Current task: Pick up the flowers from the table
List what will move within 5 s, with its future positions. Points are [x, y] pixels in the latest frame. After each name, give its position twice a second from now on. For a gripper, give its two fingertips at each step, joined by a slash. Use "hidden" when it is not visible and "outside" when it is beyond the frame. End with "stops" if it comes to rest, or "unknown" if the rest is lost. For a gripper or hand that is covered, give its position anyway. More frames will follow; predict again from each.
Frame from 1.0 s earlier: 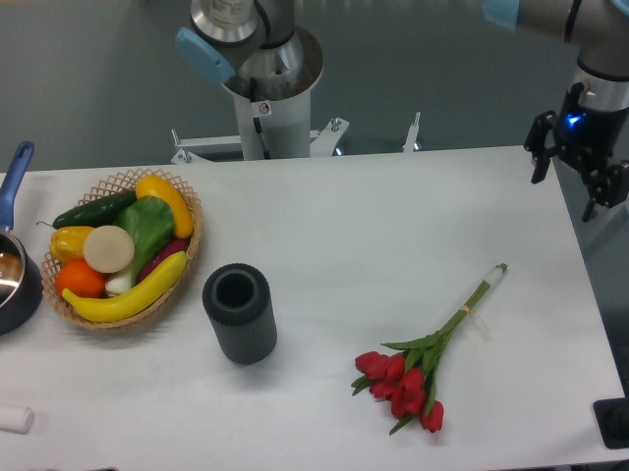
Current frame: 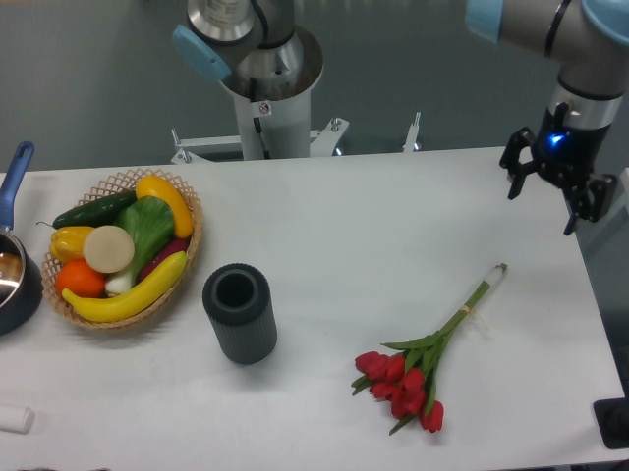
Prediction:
bunch of red tulips: [423, 361] [423, 361] [423, 361] [423, 361] [423, 361] [423, 361] [422, 361] [422, 362] [422, 362] [420, 359] [414, 339]
gripper: [566, 231]/[514, 198] [539, 255]/[484, 224] [517, 292]/[463, 264] [500, 312]/[448, 285] [477, 332]/[430, 302] [476, 342]/[431, 311] [463, 348]/[427, 322] [453, 343]/[434, 330] [450, 338]/[442, 333] [456, 331]/[447, 326] [424, 327]/[413, 322]

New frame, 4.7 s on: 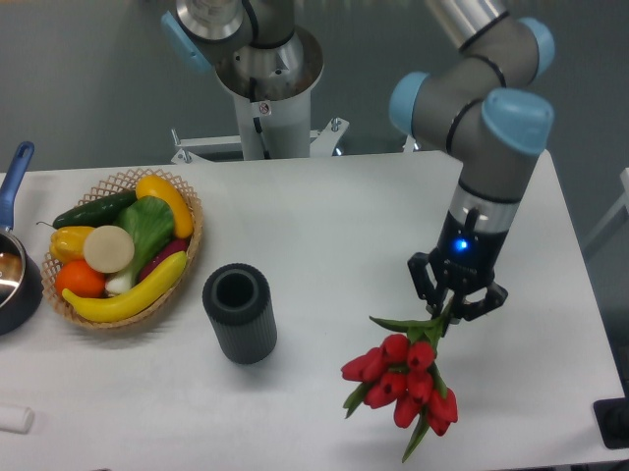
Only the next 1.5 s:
bunch of red tulips: [419, 358] [411, 324] [403, 289] [398, 270]
gripper: [442, 333]/[433, 328] [402, 313]/[390, 307] [398, 287]/[387, 280] unknown

